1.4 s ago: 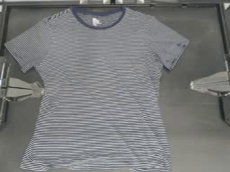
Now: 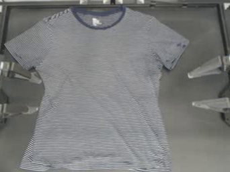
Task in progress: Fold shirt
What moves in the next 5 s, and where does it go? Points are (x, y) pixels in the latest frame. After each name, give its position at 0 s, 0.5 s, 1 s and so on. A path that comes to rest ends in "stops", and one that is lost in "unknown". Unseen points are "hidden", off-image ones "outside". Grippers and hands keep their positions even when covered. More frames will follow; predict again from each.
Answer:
robot's left gripper: (29, 93) (24, 108) (20, 128) (19, 145) (23, 153) (27, 155) (33, 159) (36, 157) (38, 157) (38, 160) (38, 161)
robot's right gripper: (195, 87) (182, 102) (176, 125) (166, 143) (161, 148) (157, 152) (155, 157) (154, 155) (153, 155) (153, 156) (152, 158)

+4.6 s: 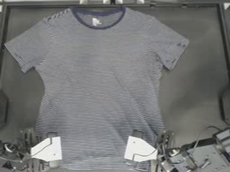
navy striped t-shirt: (97, 87) (98, 88) (98, 89) (97, 91) (96, 94) (96, 86) (96, 76) (96, 68) (96, 64) (96, 62) (96, 59)
robot's left gripper: (38, 160) (38, 161) (35, 161) (32, 167) (21, 171) (13, 160) (11, 117) (14, 80) (20, 53) (22, 37) (29, 25)
robot's right gripper: (153, 156) (152, 158) (153, 159) (157, 161) (164, 168) (167, 151) (169, 108) (166, 67) (166, 37) (163, 27) (161, 21)

